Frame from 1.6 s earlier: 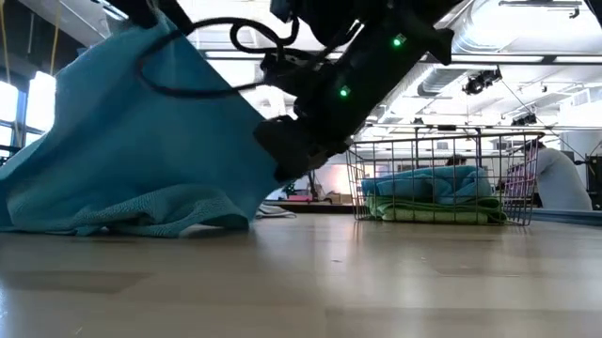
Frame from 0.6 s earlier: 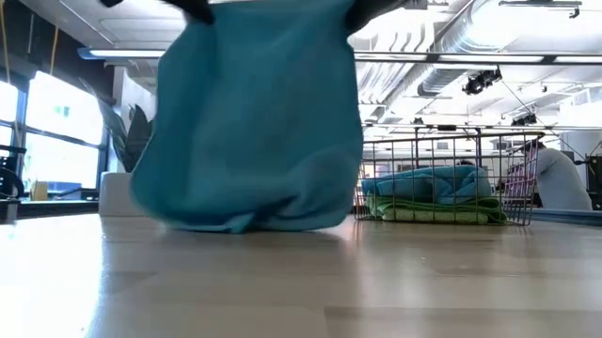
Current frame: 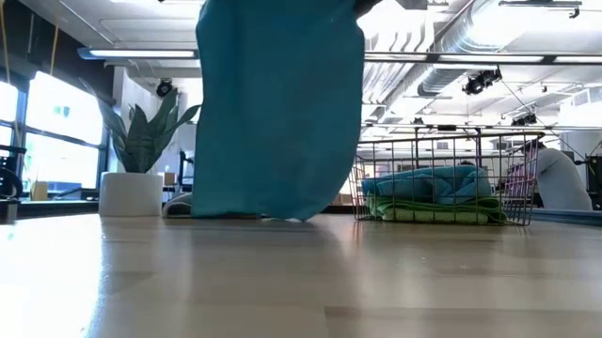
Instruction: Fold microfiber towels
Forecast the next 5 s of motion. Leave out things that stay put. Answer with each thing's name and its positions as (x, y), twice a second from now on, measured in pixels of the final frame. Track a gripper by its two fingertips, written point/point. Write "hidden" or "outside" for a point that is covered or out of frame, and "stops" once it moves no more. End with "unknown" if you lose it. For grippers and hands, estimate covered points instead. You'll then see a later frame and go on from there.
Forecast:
blue microfiber towel: (275, 105) (248, 105) (221, 105) (231, 120) (241, 135) (259, 142) (273, 177) (273, 202) (273, 212) (273, 215) (265, 226)
robot's left gripper: outside outside outside outside outside outside (125, 105)/(125, 105) (186, 151)/(186, 151) (212, 163)/(212, 163) (216, 168)/(214, 168) (228, 134)/(216, 146)
robot's right gripper: (356, 11)/(357, 11) outside outside outside (422, 42)/(422, 42) outside (456, 128)/(456, 128) (405, 147)/(405, 147) (413, 193)/(413, 193) (400, 196)/(400, 196) (425, 178)/(422, 172)

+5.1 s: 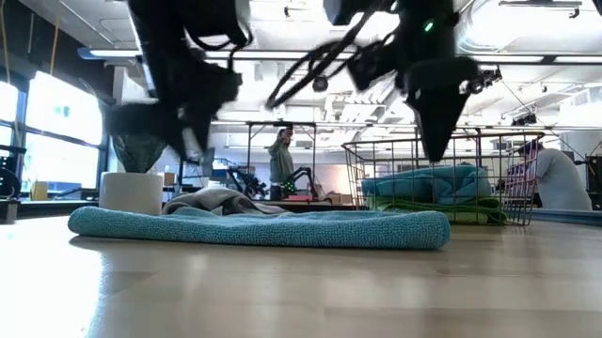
blue microfiber towel: (263, 228) (263, 228) (272, 228) (285, 229) (291, 231) (296, 233) (456, 214) (500, 205) (476, 210) (449, 220) (437, 228)
robot's left gripper: (204, 146)/(190, 155) (163, 161)/(151, 160) (159, 198)/(148, 200) (177, 223)/(168, 225) (170, 223)/(161, 224) (179, 209)/(168, 207) (173, 195)/(162, 190) (166, 198)/(154, 194) (156, 197)/(139, 194) (142, 198)/(122, 195) (197, 176)/(185, 176)
robot's right gripper: (434, 165)/(430, 159) (432, 168)/(434, 162) (408, 192)/(425, 205) (403, 222)/(424, 238) (400, 220)/(416, 234) (426, 236)/(427, 237) (527, 179)/(527, 179) (497, 154)/(497, 154) (405, 154)/(405, 154) (373, 174)/(378, 175) (395, 152)/(403, 159)

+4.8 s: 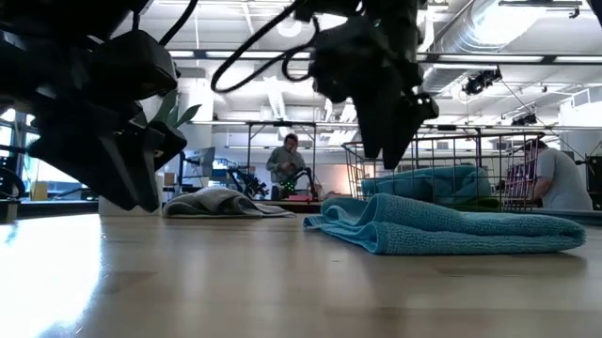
blue microfiber towel: (437, 228) (437, 228) (437, 228) (437, 228) (423, 207) (409, 186) (375, 169) (332, 172) (340, 167) (349, 153) (356, 134)
robot's left gripper: (151, 197)/(133, 195) (237, 146)/(229, 145) (231, 146)/(223, 141) (223, 143)/(215, 137) (223, 143)/(215, 137) (216, 143)/(208, 134) (165, 131)/(147, 115) (143, 137)/(119, 122) (161, 149)/(141, 138) (161, 151)/(142, 139) (149, 155)/(129, 143)
robot's right gripper: (371, 161)/(389, 170) (402, 133)/(406, 135) (422, 204)/(410, 190) (429, 267)/(415, 239) (391, 277)/(391, 255) (405, 246)/(405, 246) (349, 119)/(349, 119) (335, 126)/(335, 126) (352, 129)/(352, 129) (358, 114)/(358, 114) (361, 84)/(361, 84)

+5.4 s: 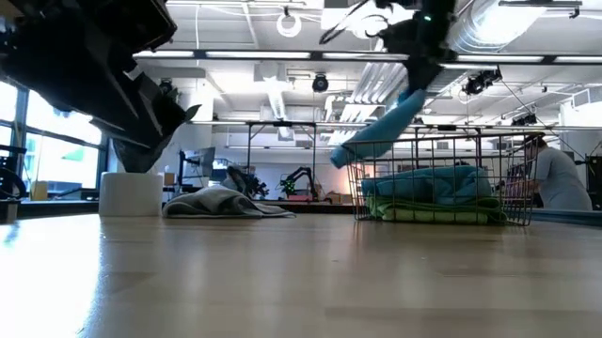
blue microfiber towel: (379, 132) (417, 162) (434, 174) stops
gray microfiber towel: (224, 205) (224, 205) (224, 205) (224, 205) (224, 205) (234, 207) (253, 212) (257, 215) (257, 215) (257, 213) (266, 202)
robot's left gripper: (154, 127)/(133, 111) (191, 80)/(174, 59) (224, 89)/(215, 73) (264, 132)/(267, 130) (245, 175)/(251, 174) (240, 212)/(245, 215) (252, 213)/(250, 211) (254, 151)/(243, 141) (167, 105)/(140, 87) (161, 95)/(133, 76) (170, 101)/(142, 88)
robot's right gripper: (411, 101)/(411, 101) (447, 144)/(447, 144) (456, 146)/(460, 142) (419, 89)/(428, 93) (414, 100)/(420, 104) (410, 96)/(416, 101) (394, 84)/(398, 91) (363, 143)/(361, 138) (346, 219)/(345, 200) (336, 236)/(338, 216) (341, 226)/(341, 225)

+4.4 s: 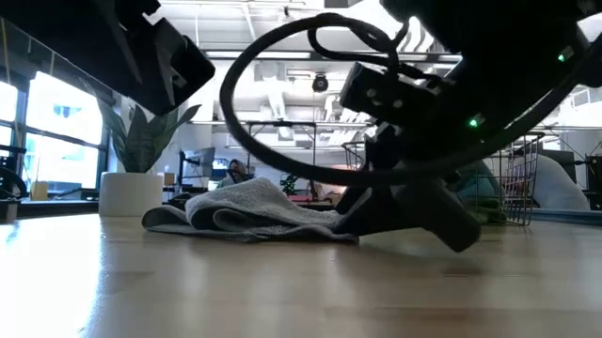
gray microfiber towel: (256, 215) (264, 204) (272, 194) (280, 183) (278, 184) (276, 185) (275, 186) (275, 187) (274, 186) (270, 183) (255, 174)
robot's left gripper: (161, 94)/(133, 76) (158, 99)/(129, 82) (234, 102)/(222, 105) (269, 97)/(263, 101) (284, 94)/(282, 99) (261, 132)/(261, 141) (246, 135)/(245, 144) (246, 132)/(246, 141) (238, 148)/(238, 156) (215, 186)/(217, 197) (189, 170)/(190, 174)
robot's right gripper: (339, 239)/(340, 216) (341, 231)/(341, 230) (329, 129)/(329, 130) (325, 102)/(325, 102) (321, 103)/(321, 103) (311, 101)/(311, 101) (310, 107)/(310, 107) (309, 109)/(309, 109) (308, 108)/(308, 108) (303, 101)/(303, 101) (308, 78)/(308, 78)

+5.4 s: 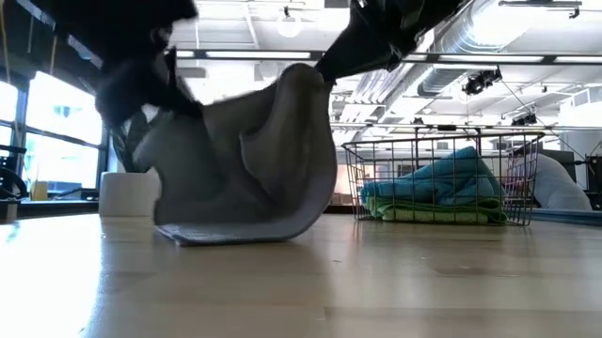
gray microfiber towel: (243, 167) (237, 171) (231, 174) (229, 178) (231, 180) (231, 181) (233, 182) (233, 177) (233, 142) (266, 108) (258, 116)
robot's left gripper: (203, 109)/(203, 110) (212, 54)/(212, 54) (209, 63)/(209, 63) (221, 74)/(221, 74) (227, 84)/(227, 84) (229, 86)/(229, 86) (229, 91)/(229, 91) (209, 104)/(209, 104) (201, 54)/(201, 54) outside outside
robot's right gripper: (313, 79)/(313, 79) (323, 64)/(323, 64) (324, 86)/(326, 94) (271, 77)/(281, 89) (247, 74)/(263, 86) (244, 115)/(261, 123) (273, 172)/(288, 170) (296, 184)/(297, 183) (325, 73)/(325, 73) (347, 34)/(347, 34) (390, 103)/(390, 103)

